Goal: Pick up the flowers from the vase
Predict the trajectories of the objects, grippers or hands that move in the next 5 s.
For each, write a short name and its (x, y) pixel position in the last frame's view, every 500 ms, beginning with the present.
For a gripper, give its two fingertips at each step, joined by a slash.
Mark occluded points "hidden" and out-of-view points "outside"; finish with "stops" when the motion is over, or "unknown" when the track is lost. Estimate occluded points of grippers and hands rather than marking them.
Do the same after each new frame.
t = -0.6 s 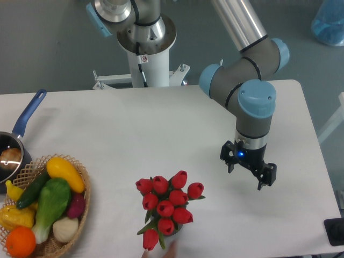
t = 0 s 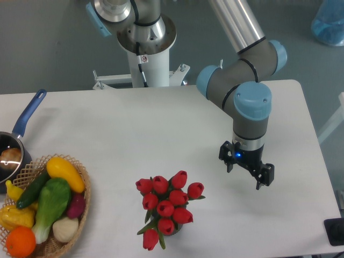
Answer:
red tulip bouquet: (167, 206) (167, 206) (167, 206) (167, 206) (167, 206) (167, 206) (167, 206) (165, 206) (158, 210) (164, 195) (179, 173)
gripper: (258, 186)/(231, 171) (251, 188)/(225, 173) (236, 193)/(208, 177) (219, 190)/(190, 172) (208, 190)/(177, 168) (206, 202)/(176, 179) (198, 209)/(168, 184) (182, 217)/(154, 191) (161, 208)/(160, 207) (165, 199)/(165, 199) (178, 173)/(178, 173)

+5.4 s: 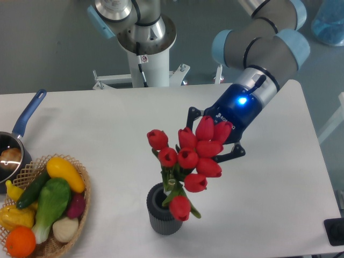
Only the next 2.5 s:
red tulip bouquet: (190, 161) (206, 149) (230, 140) (257, 151) (259, 168) (252, 183)
gripper: (184, 168)/(184, 168) (198, 152)/(198, 151) (222, 133)/(222, 133) (258, 160)/(258, 160) (263, 168)/(260, 167) (259, 180)/(255, 178)

